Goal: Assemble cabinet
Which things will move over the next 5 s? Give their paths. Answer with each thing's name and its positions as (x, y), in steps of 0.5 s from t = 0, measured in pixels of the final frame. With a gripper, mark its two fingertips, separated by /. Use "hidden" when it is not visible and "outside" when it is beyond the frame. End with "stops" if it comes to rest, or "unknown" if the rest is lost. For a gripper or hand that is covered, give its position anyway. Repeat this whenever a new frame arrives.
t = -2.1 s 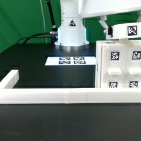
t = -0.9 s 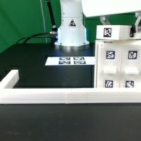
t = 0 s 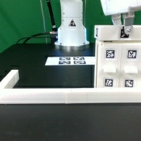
gripper: (119, 32)/(127, 33) (125, 32)/(124, 34) (127, 29)/(124, 32) (131, 19)/(128, 19) (129, 20)/(135, 18) (124, 20)/outside (119, 21)/outside (116, 22)/outside (118, 22)/outside (120, 25)/(135, 21) (118, 32)/(130, 27)

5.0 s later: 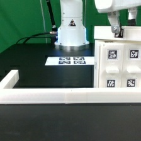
white cabinet top block: (121, 33) (121, 33) (122, 34) (123, 34) (122, 34) (122, 34) (120, 33) (118, 33) (119, 32) (121, 32) (117, 34)
white cabinet body with doors: (120, 66) (120, 66) (120, 66) (120, 66) (121, 66) (121, 66) (119, 66) (117, 66) (117, 65) (118, 65) (116, 65)
gripper: (118, 32)/(130, 27) (115, 36)/(127, 30) (115, 35)/(128, 31) (111, 35)/(132, 31) (111, 35)/(135, 32) (111, 35)/(134, 32) (112, 33)/(131, 32) (113, 33)/(127, 31) (115, 33)/(127, 32) (119, 32)/(126, 32) (121, 31)/(126, 31)

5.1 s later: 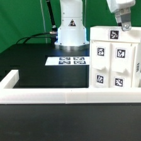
gripper: (122, 28)/(127, 28) (124, 20)/(131, 17) (119, 19)/outside (118, 20)/outside (116, 21)/outside (122, 22)/outside (124, 24)/(133, 22) (116, 31)/(127, 27) (113, 37)/(124, 32) (114, 37)/(122, 34) (111, 37)/(125, 34)

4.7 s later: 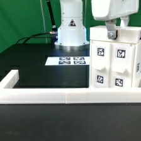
white cabinet top block: (116, 34) (118, 34) (119, 35) (117, 35) (117, 35) (119, 34) (123, 34) (125, 33) stops
white cabinet body with doors: (115, 65) (116, 65) (116, 65) (116, 65) (116, 65) (118, 65) (123, 65) stops
gripper: (113, 37)/(122, 34) (109, 37)/(126, 34) (107, 37)/(130, 35) (107, 36)/(130, 36) (107, 36)/(128, 36) (113, 35)/(126, 36) (121, 34)/(127, 36) (121, 31)/(130, 33) (123, 23)/(134, 23) (120, 23)/(140, 21) (117, 23)/outside

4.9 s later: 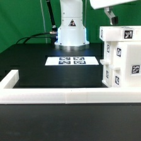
white cabinet top block: (125, 33) (125, 33) (125, 33) (125, 33) (125, 33) (125, 33) (125, 33) (123, 33) (121, 34) (123, 34) (126, 33)
white cabinet body with doors: (124, 65) (124, 65) (124, 65) (124, 65) (124, 65) (124, 65) (123, 65) (123, 65) (120, 64) (120, 64) (122, 64)
gripper: (117, 23)/outside (117, 24)/outside (117, 25)/outside (122, 24)/(134, 21) (127, 26)/(127, 24) (131, 34)/(122, 31) (128, 36)/(123, 33) (124, 36)/(124, 33) (118, 35)/(126, 33) (116, 35)/(130, 34) (116, 34)/(136, 34)

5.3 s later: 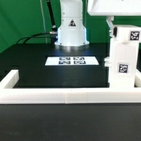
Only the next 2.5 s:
white cabinet top block: (127, 33) (124, 33) (120, 34) stops
white cabinet body with doors: (123, 63) (120, 63) (117, 63) stops
gripper: (116, 34)/(138, 34) (113, 34)/(135, 35) (109, 34)/(131, 36) (109, 28)/(138, 29) (119, 12)/outside (126, 9)/outside

